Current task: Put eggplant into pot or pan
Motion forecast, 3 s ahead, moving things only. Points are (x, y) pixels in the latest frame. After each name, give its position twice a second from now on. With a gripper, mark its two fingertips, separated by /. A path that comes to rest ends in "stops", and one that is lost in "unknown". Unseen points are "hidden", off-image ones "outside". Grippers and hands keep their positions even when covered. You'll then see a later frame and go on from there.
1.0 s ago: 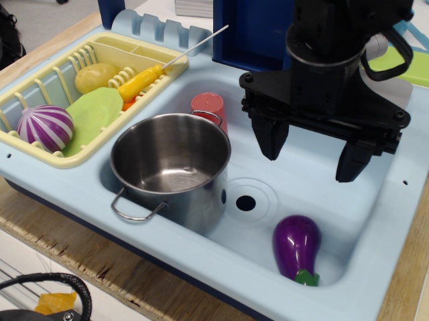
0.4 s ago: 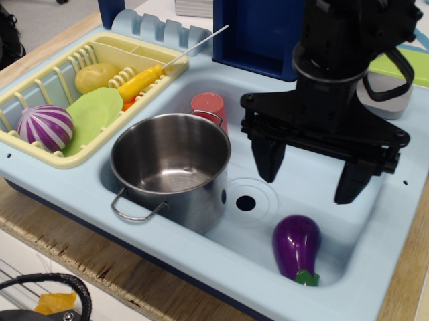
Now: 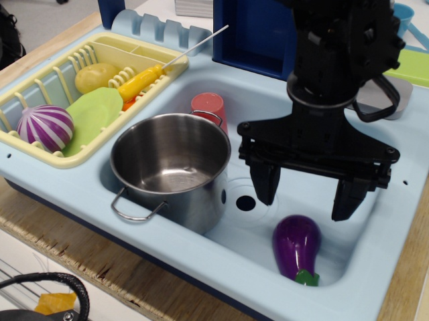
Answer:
purple toy eggplant: (297, 249) (296, 249) (294, 249) (301, 196) (308, 142) (242, 110) (176, 100)
black robot gripper: (267, 203)/(339, 219) (258, 233)/(328, 245) (260, 250)/(319, 259) (269, 192)/(325, 203) (278, 133)/(330, 146) (211, 101)/(266, 115) (143, 92)/(201, 105)

